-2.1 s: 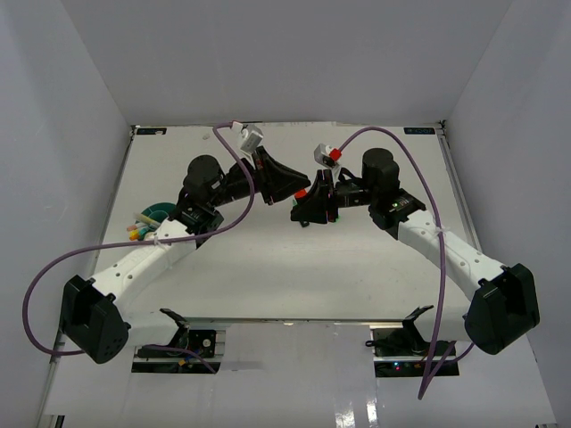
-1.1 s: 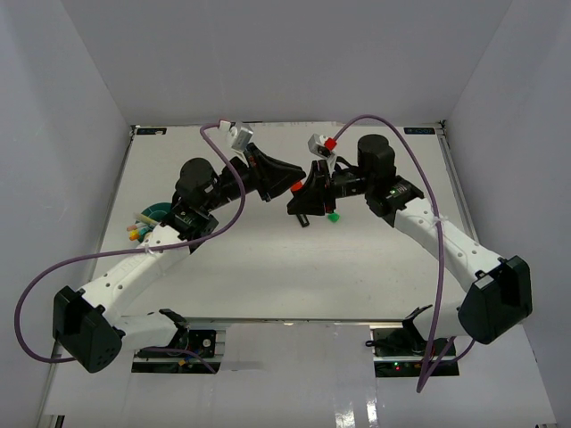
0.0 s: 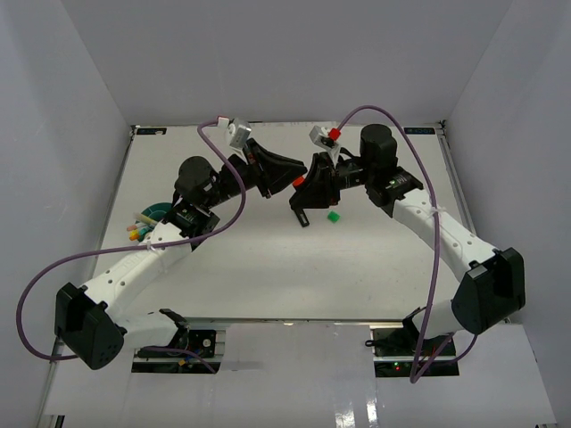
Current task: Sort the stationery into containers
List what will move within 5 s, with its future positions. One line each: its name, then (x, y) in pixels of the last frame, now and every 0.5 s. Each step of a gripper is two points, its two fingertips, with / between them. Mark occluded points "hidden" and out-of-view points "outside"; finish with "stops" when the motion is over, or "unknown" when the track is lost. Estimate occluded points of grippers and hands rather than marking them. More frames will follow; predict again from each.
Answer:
orange-capped black highlighter: (302, 188) (299, 178) (300, 173) (301, 170) (308, 179) (309, 196) (296, 201) (273, 196) hidden hidden hidden
robot's left gripper: (307, 169)/(309, 172) (304, 162)/(307, 164) (305, 157)/(308, 160) (307, 154)/(309, 157) (316, 161)/(318, 164) (318, 181)/(320, 184) (321, 197)/(322, 200) (298, 186)/(300, 189) (184, 166)/(188, 165) (147, 181)/(151, 178) (145, 192)/(149, 188)
robot's right gripper: (290, 203)/(289, 200) (288, 194)/(287, 191) (289, 188)/(287, 186) (290, 185)/(288, 183) (295, 195)/(294, 192) (296, 209)/(295, 205) (300, 219)/(299, 200) (308, 242)/(313, 221) (317, 239)/(329, 219) stops

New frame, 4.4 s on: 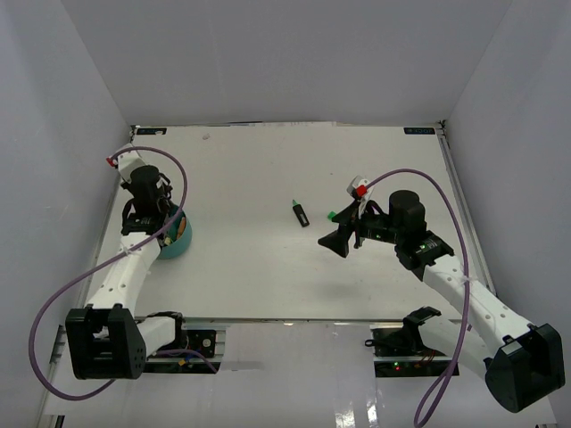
robot's left gripper: (148, 180)/(152, 177) (145, 191)/(148, 188) (140, 199)/(157, 187) (156, 179)/(182, 168) (197, 179)/(223, 177) (207, 182)/(232, 181) (220, 187)/(242, 185) (259, 201)/(273, 195) (283, 197)/(297, 193) (294, 196)/(299, 195) (298, 193)/(301, 193)
robot's right gripper: (318, 239)/(330, 219) (318, 240)/(330, 219) (318, 238)/(332, 219) (313, 234)/(332, 219) (296, 226)/(317, 214) (297, 226)/(309, 220) (304, 228)/(310, 225) (300, 221)/(306, 218) (299, 220)/(305, 216) (298, 219)/(304, 215) (295, 221)/(309, 213)

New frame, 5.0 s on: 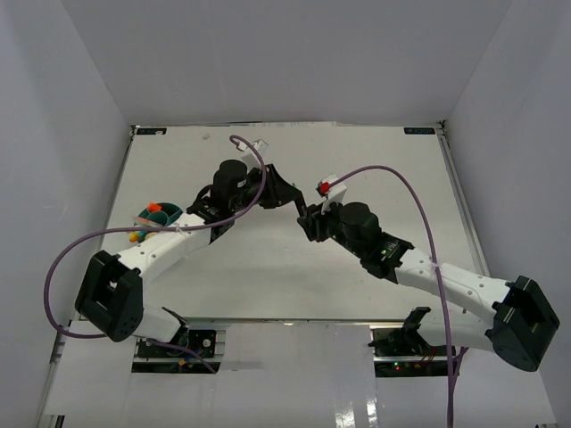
green-tipped black highlighter: (301, 206) (302, 209) (305, 211) (307, 213) (308, 215) (310, 217) (310, 220) (311, 220) (311, 218) (311, 217) (325, 213)
robot's left gripper: (298, 193)/(301, 193) (301, 198)/(304, 200) (308, 201)/(310, 204) (310, 204)/(311, 207) (310, 205)/(311, 209) (311, 206)/(312, 210) (310, 212)/(310, 216) (310, 209)/(311, 214) (312, 207)/(312, 211) (312, 205)/(312, 210) (299, 194)/(307, 213)
robot's right gripper: (297, 219)/(307, 213) (302, 228)/(319, 211) (296, 240)/(303, 222) (293, 228)/(296, 217) (295, 227)/(295, 224) (297, 229)/(297, 226) (301, 227)/(301, 222) (301, 230)/(301, 222) (300, 229)/(300, 224) (300, 228)/(300, 225) (311, 224)/(312, 222)

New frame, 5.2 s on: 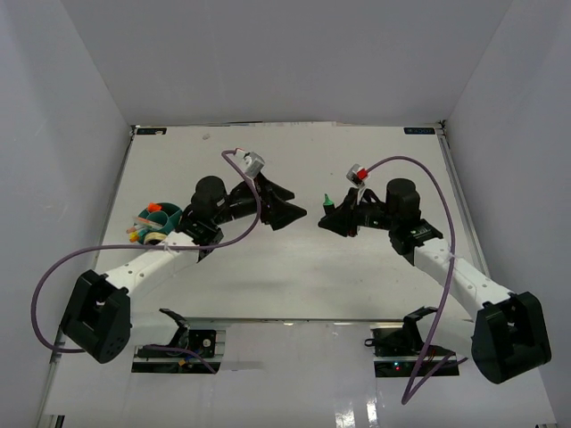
green-tipped black highlighter: (330, 212) (360, 209) (373, 216) (375, 223) (375, 226) (375, 229) stops
green highlighter cap: hidden (334, 217) (334, 217) (334, 217) (333, 218) (330, 226) (330, 229) (330, 229) hidden hidden hidden
robot's left gripper: (295, 195)/(306, 210) (305, 197)/(324, 198) (324, 215)/(342, 214) (324, 211)/(340, 210) (328, 213)/(340, 213) (327, 216)/(331, 216) (307, 231)/(316, 232) (315, 225)/(328, 233) (325, 221)/(337, 232) (328, 222)/(338, 233) (326, 231)/(329, 238)
robot's right gripper: (318, 222)/(320, 220) (350, 207)/(353, 206) (359, 218)/(362, 216) (359, 226)/(362, 224) (359, 229)/(362, 227) (360, 231)/(363, 229) stops

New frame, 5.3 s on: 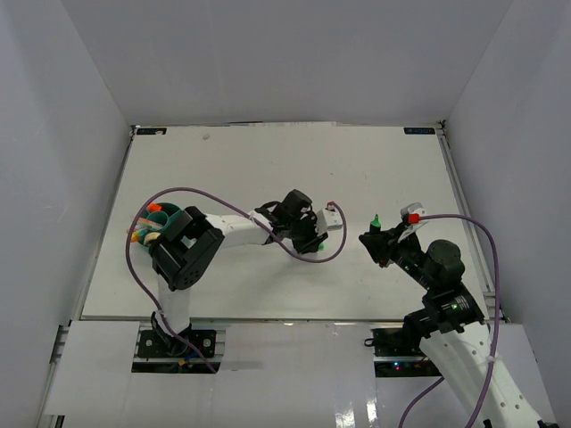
green highlighter cap: (319, 245) (309, 253) (303, 254) (301, 250) (300, 246) stops
robot's left gripper: (315, 243)/(317, 250) (298, 249)/(300, 262) (293, 243)/(302, 260) (288, 237)/(300, 253) (283, 236)/(297, 250) (277, 231)/(293, 243) (274, 227)/(292, 237) (260, 230)/(287, 228) (271, 237)/(295, 225) (280, 245)/(301, 236) (287, 242)/(303, 235)

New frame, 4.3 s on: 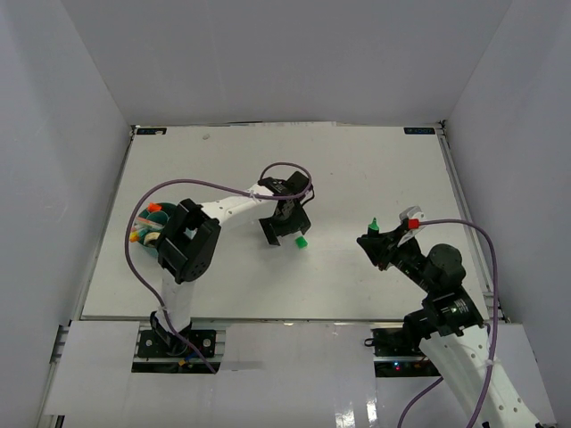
green-tipped black highlighter: (373, 235) (373, 236) (373, 237) (373, 238) (358, 236) (342, 233) (332, 229) (327, 223) (323, 217) stops
robot's left gripper: (279, 243)/(301, 233) (285, 243)/(303, 236) (292, 243)/(307, 236) (296, 243)/(304, 239) (292, 238)/(299, 235) (301, 186)/(309, 183) (314, 184)/(322, 182) (312, 178)/(321, 178) (314, 182)/(323, 181) (318, 184)/(327, 184) (315, 187)/(324, 188)
robot's right gripper: (357, 238)/(360, 236) (358, 239)/(361, 237) (358, 240)/(360, 238) (357, 240)/(360, 238) (353, 244)/(356, 241) (337, 240)/(340, 239) (313, 226)/(316, 224) (308, 222)/(310, 220) stops

